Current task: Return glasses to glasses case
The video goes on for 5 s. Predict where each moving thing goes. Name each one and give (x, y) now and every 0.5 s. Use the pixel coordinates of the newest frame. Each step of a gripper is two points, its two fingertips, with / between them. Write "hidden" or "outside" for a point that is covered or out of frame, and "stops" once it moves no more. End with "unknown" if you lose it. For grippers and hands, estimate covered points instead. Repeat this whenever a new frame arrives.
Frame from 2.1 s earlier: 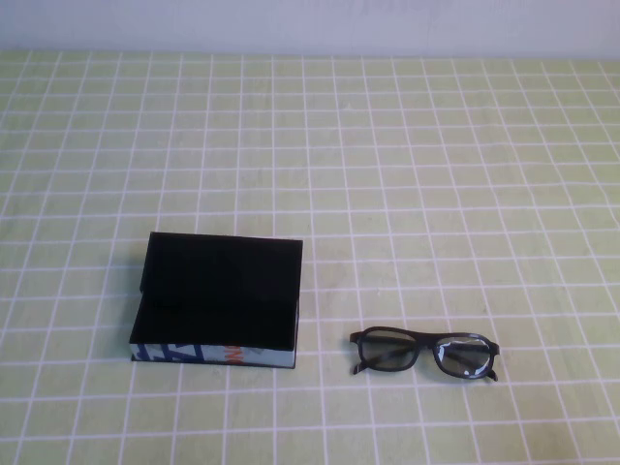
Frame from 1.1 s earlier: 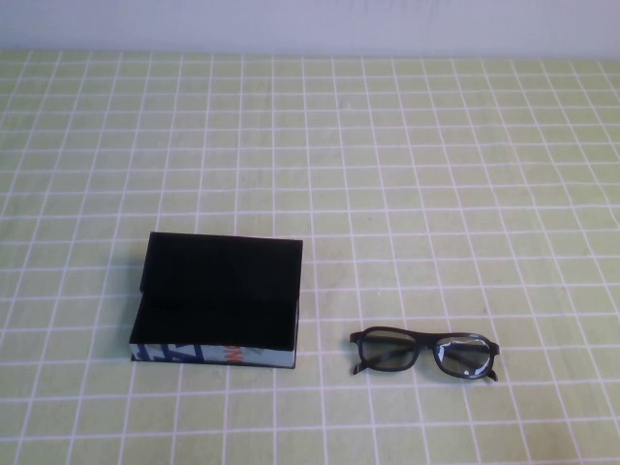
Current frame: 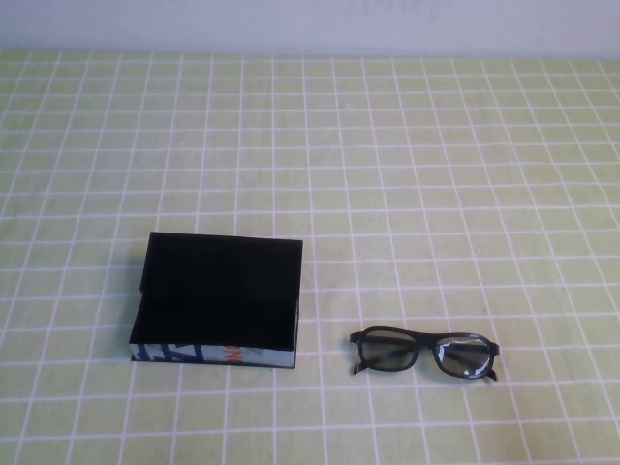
black glasses: (424, 353) (424, 353) (424, 353) (424, 353) (424, 353) (424, 353) (424, 353) (424, 352) (420, 346) (406, 327) (278, 294)
robot's right gripper: outside outside outside (562, 398)/(562, 398) (436, 363)/(436, 359) (421, 343)/(421, 310) (428, 351)/(427, 320) (425, 360)/(423, 330) (427, 352)/(426, 342) (417, 338)/(417, 336) (280, 289)/(281, 287)

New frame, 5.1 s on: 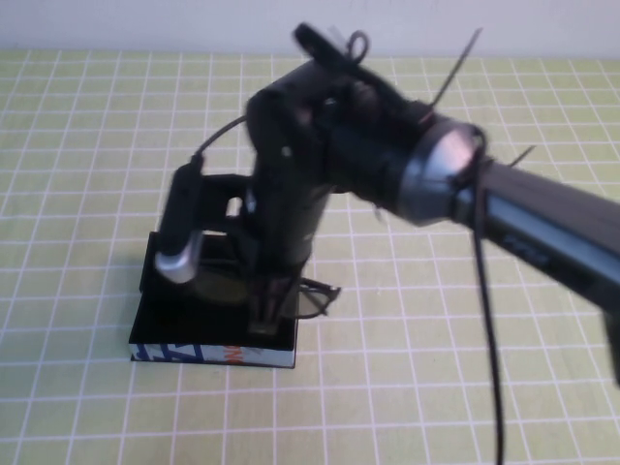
black glasses: (259, 290) (217, 305) (221, 319) (219, 321) (214, 321) (215, 324) stops
robot's right gripper: (262, 290)/(263, 288) (217, 303)/(217, 301) (223, 316)/(223, 314) (221, 317)/(221, 315) (214, 317)/(214, 315) (216, 326)/(216, 324) (215, 332)/(216, 321) (224, 306)/(227, 282) (277, 194)/(278, 193) (324, 171)/(324, 171) (341, 154)/(341, 154)

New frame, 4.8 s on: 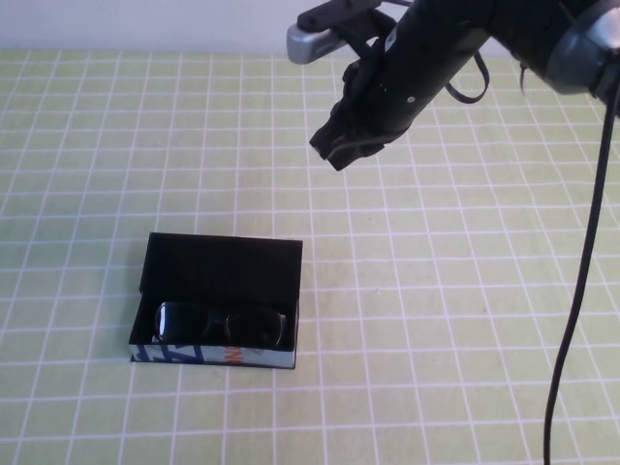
black glasses case: (218, 299) (218, 299) (218, 299) (218, 299) (218, 299) (218, 299) (217, 300) (214, 312) (211, 326) (213, 333) (214, 333)
robot's left gripper: outside (20, 395)/(20, 395) (151, 387)/(151, 387) (182, 369)/(182, 369) (179, 370)/(179, 370) (178, 371)/(178, 371) (178, 374)/(178, 374) (178, 374)/(178, 374) (179, 377)/(179, 377) (161, 336)/(161, 336) outside
robot's right gripper: (337, 159)/(337, 159) (338, 174)/(338, 174) (338, 178)/(338, 178) (351, 231)/(351, 231) (344, 217)/(344, 217) (321, 242)/(321, 242) (296, 264)/(296, 264) (283, 265)/(283, 265) (253, 313)/(253, 313) (258, 342)/(258, 342) (552, 437)/(552, 437)

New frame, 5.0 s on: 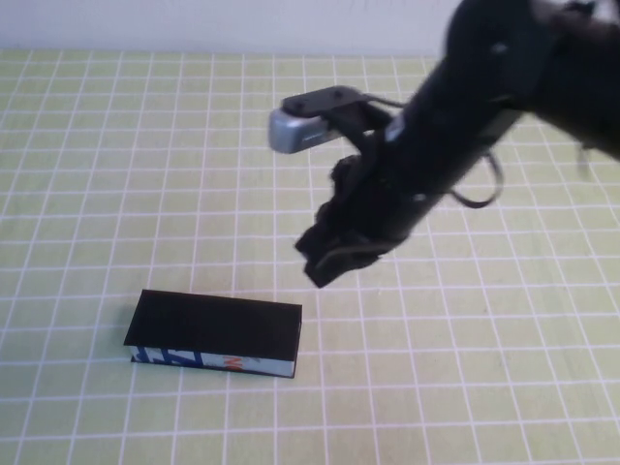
robot's right gripper: (312, 273)/(312, 273) (529, 361)/(529, 361) outside outside outside outside outside outside stops

